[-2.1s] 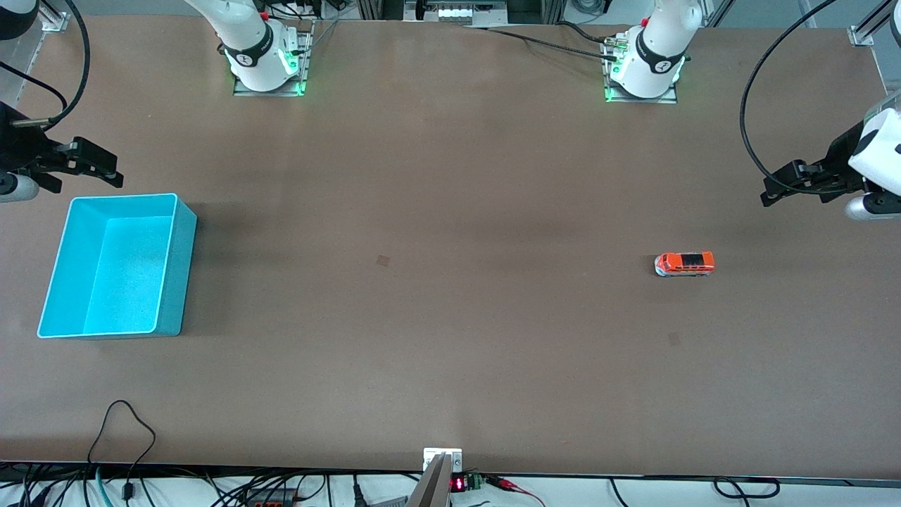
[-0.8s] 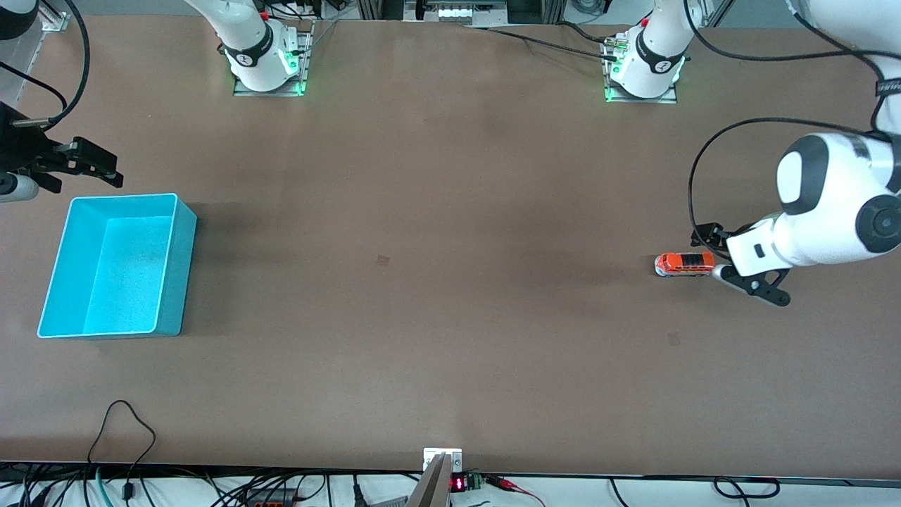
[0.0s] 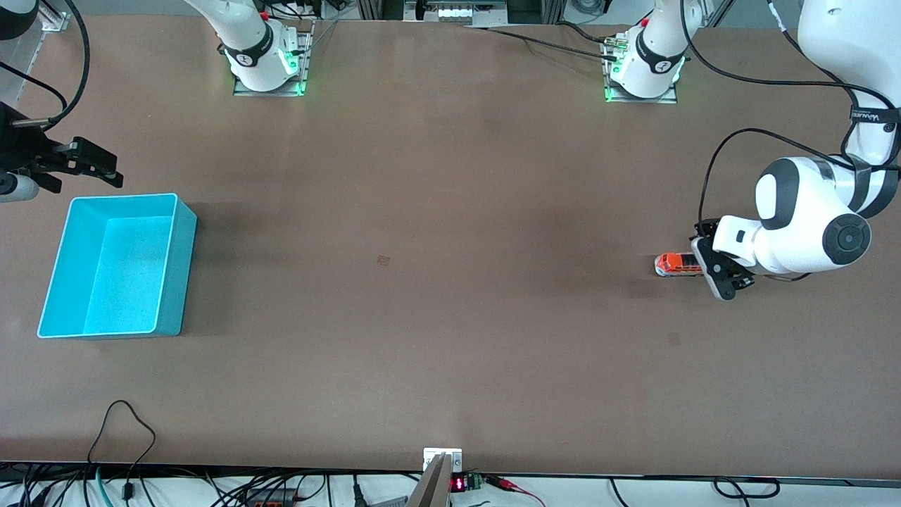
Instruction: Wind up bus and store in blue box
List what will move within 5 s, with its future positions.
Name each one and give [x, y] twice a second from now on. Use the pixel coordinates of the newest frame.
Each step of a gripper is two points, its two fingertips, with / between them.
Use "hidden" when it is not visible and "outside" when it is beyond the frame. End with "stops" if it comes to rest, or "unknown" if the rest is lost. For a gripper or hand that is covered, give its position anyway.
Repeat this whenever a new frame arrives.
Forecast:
orange toy bus: [684, 263] [684, 263] [684, 263] [684, 264] [684, 265] [686, 265] [695, 264] [710, 262] [723, 259] [730, 257] [686, 260]
robot's left gripper: [693, 239]/[711, 274] [687, 245]/[695, 282] [687, 248]/[693, 283] [686, 245]/[691, 279] [685, 252]/[689, 276] [686, 256]/[690, 275] [695, 255]/[699, 274] [718, 253]/[723, 272] [741, 250]/[747, 268] [754, 237]/[760, 274] [761, 231]/[764, 271]

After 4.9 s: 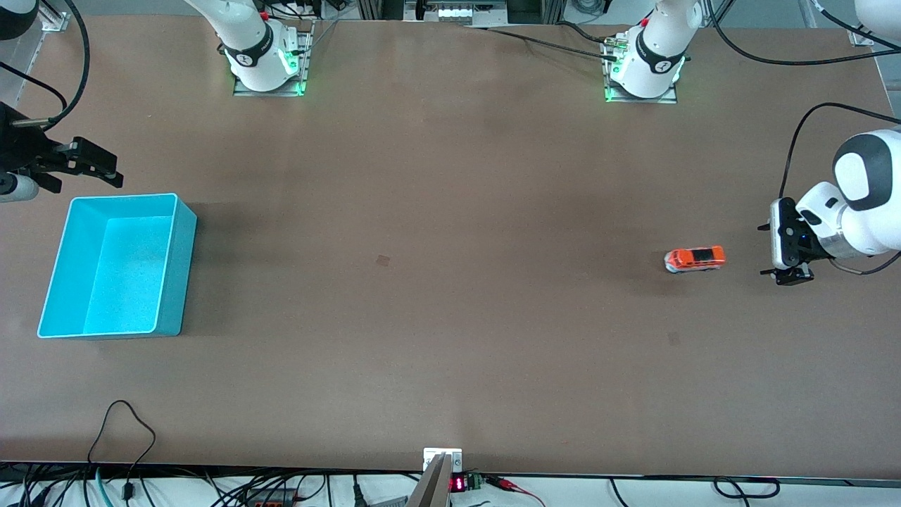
orange toy bus: [694, 259] [614, 265] [493, 275] [369, 286] [280, 293] [237, 297] stops
robot's left gripper: [761, 231]/[763, 271] [751, 232]/[756, 274] [712, 243]/[729, 284] [715, 260]/[752, 293] [734, 272]/[783, 288] [766, 269]/[818, 274] [774, 238]/[828, 238] [759, 243]/[811, 244] [765, 228]/[817, 228] [762, 220]/[813, 218] [769, 209]/[822, 209]
robot's right gripper: [62, 187]/[118, 183] [62, 188]/[118, 183] [65, 189]/[120, 185] [65, 190]/[120, 185] [66, 190]/[121, 185] [66, 190]/[121, 185] [69, 191]/[124, 185] [81, 197]/[134, 192] [131, 221]/[179, 213] [149, 253]/[191, 233] [158, 286]/[186, 251]

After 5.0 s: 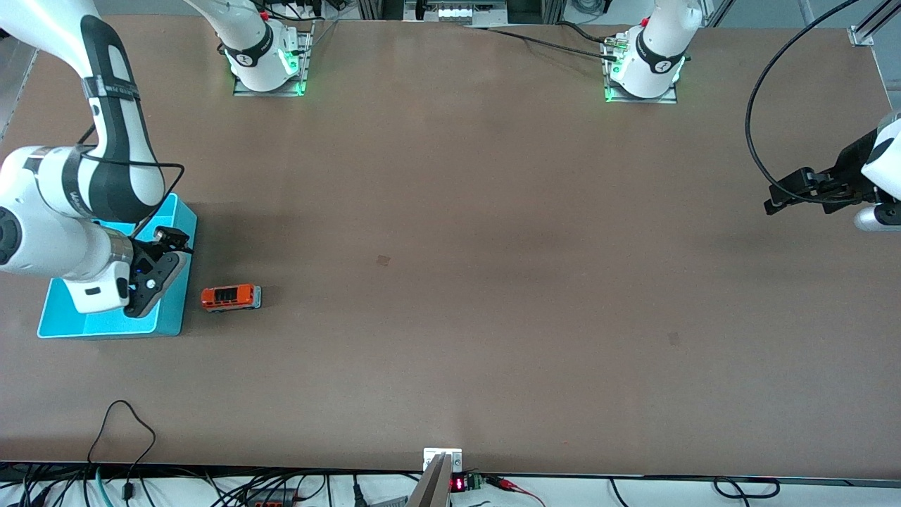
orange toy bus: [231, 297] [231, 297] [231, 297] [232, 296] [233, 297] [207, 290] [140, 264] [115, 263] [124, 267] [133, 257] [139, 250]
robot's right gripper: [159, 287]/[187, 251] [189, 304]/[203, 265] [210, 311]/[219, 273] [219, 310]/[227, 273] [224, 305]/[228, 285] [216, 306]/[228, 286] [125, 261]/[147, 251] [102, 260]/[125, 258] [112, 264]/[134, 265] [123, 256]/[144, 256] [128, 244]/[149, 245]

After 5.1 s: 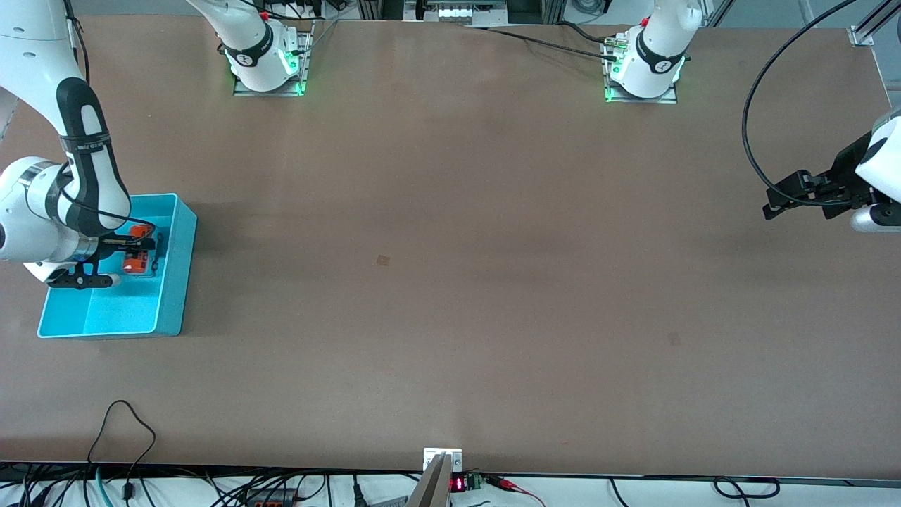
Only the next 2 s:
robot's right gripper: [126, 244]/[151, 245] [104, 252]/[143, 252] [58, 246]/[106, 243] [60, 226]/[113, 216] [81, 213]/[134, 207]

